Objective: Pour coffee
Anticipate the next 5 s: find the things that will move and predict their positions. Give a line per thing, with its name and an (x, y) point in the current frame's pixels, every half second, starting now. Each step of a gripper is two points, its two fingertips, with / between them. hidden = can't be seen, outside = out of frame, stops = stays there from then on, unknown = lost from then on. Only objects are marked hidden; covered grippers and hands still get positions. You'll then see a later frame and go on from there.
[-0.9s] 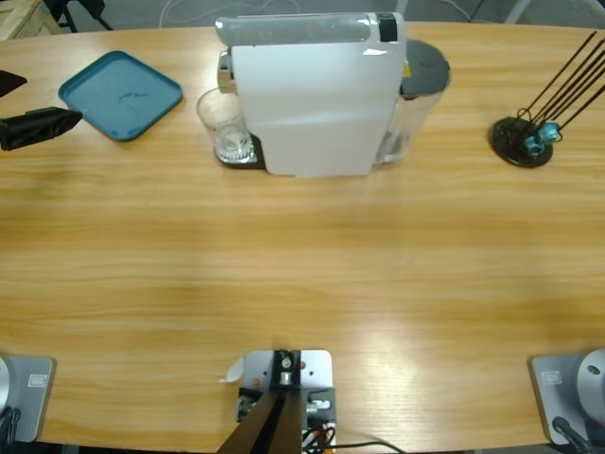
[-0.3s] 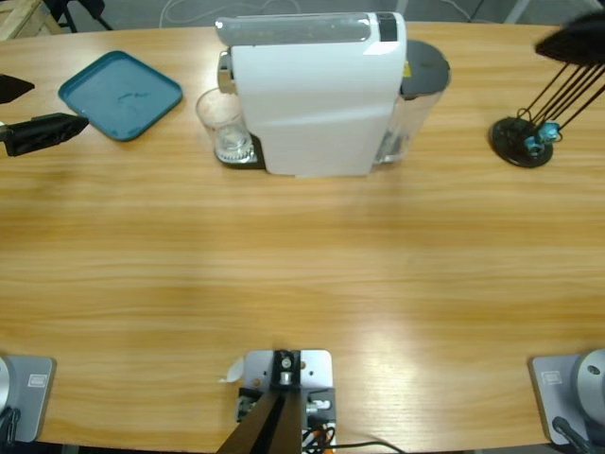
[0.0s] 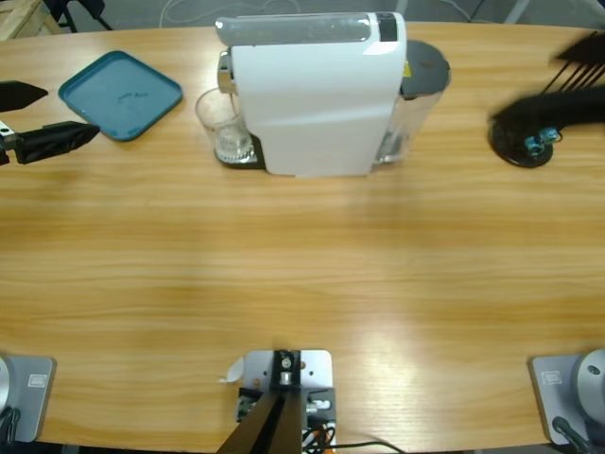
left gripper: (49, 93)/(100, 129) (64, 99)/(114, 137) (86, 105)/(132, 149) (93, 113)/(137, 158) (97, 118)/(140, 164) (97, 118)/(140, 164) (97, 118)/(140, 164) (97, 118)/(140, 164) (97, 118)/(140, 164) (97, 118)/(140, 164) (105, 108)/(149, 152)
right gripper: (491, 118)/(553, 58) (533, 218)/(585, 153) (532, 219)/(584, 154) (532, 219)/(583, 154) (531, 218)/(582, 154) (531, 216)/(582, 153) (530, 215)/(582, 152) (528, 218)/(580, 154) (527, 219)/(579, 156) (527, 219)/(578, 156) (522, 219)/(573, 158)

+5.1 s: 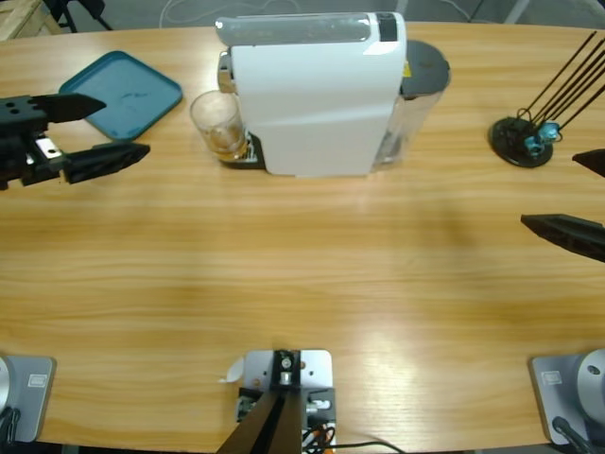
clear glass cup: (219, 125) (219, 125) (219, 125) (219, 125) (220, 126) (198, 113) (162, 91) (143, 91) (124, 91) (109, 91) (108, 91)
left gripper: (107, 105)/(151, 149) (178, 105)/(220, 140) (195, 97)/(234, 126) (202, 104)/(240, 130) (212, 112)/(244, 134) (197, 103)/(223, 120) (165, 81)/(186, 94) (148, 81)/(168, 92) (130, 81)/(150, 91) (110, 87)/(131, 98) (78, 118)/(111, 141)
right gripper: (521, 219)/(572, 158) (520, 219)/(571, 159) (520, 219)/(571, 159) (520, 219)/(571, 158) (520, 216)/(571, 155) (519, 216)/(570, 155) (517, 217)/(568, 155) (517, 217)/(568, 155) (517, 217)/(568, 155) (515, 217)/(566, 156) (505, 221)/(555, 160)

